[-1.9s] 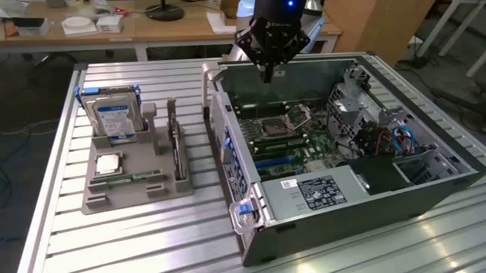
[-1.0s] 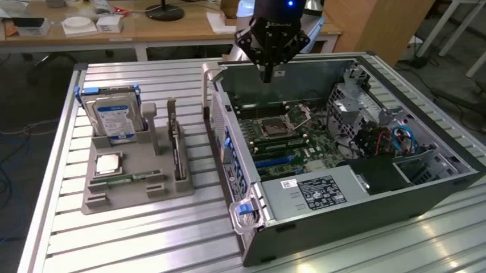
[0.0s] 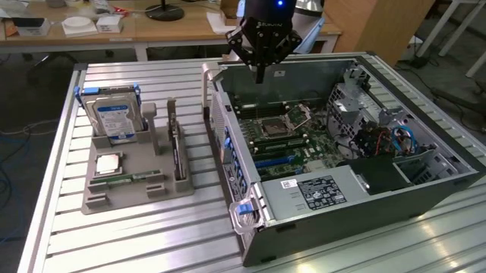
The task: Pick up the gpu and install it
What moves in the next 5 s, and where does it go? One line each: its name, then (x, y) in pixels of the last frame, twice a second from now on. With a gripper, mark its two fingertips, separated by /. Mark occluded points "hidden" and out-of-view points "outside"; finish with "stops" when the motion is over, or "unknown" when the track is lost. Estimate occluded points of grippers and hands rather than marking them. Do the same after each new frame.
gripper: (257, 82)/(256, 82) (252, 83)/(252, 83) (246, 83)/(246, 83) (239, 84)/(239, 84) (233, 84)/(233, 84) (228, 85)/(227, 85) (222, 85)/(222, 85) (216, 86)/(216, 86) (211, 87)/(211, 87) (207, 87)/(207, 87) (204, 88)/(203, 88)

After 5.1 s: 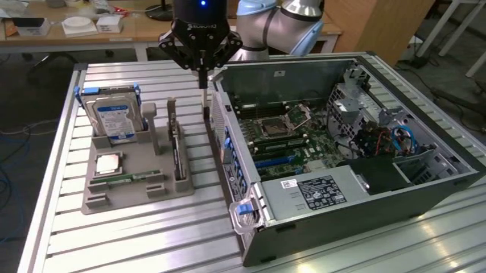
gripper: (203, 88)/(203, 88) (200, 88)/(199, 88) (196, 89)/(196, 89) (191, 89)/(191, 89) (186, 90)/(186, 90) (181, 91)/(181, 91) (176, 91)/(176, 91) (172, 92)/(172, 92) (168, 92)/(168, 92) stops

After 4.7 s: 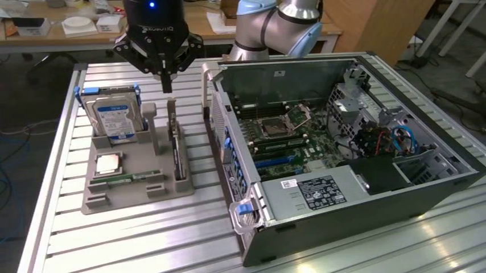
gripper: (168, 92)/(168, 92) (168, 92)/(168, 92) (168, 92)/(167, 92) (174, 92)/(161, 93) (179, 91)/(156, 93) (178, 91)/(156, 94) (179, 95)/(157, 97) (179, 98)/(157, 101) (178, 102)/(156, 105) (177, 106)/(156, 109) (178, 110)/(157, 112)

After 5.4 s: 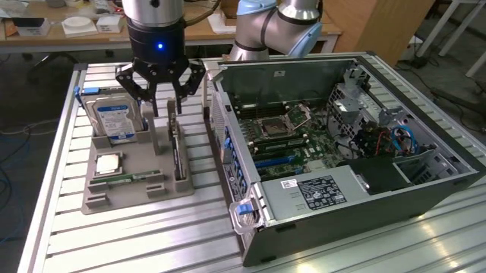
gripper: (178, 113)/(157, 116) (179, 117)/(158, 119) (179, 120)/(159, 123) (179, 123)/(159, 125) (180, 125)/(160, 127) (180, 128)/(161, 131) (181, 133)/(161, 135) (181, 136)/(162, 138) (183, 139)/(164, 141) (184, 141)/(165, 144) (184, 144)/(165, 146)

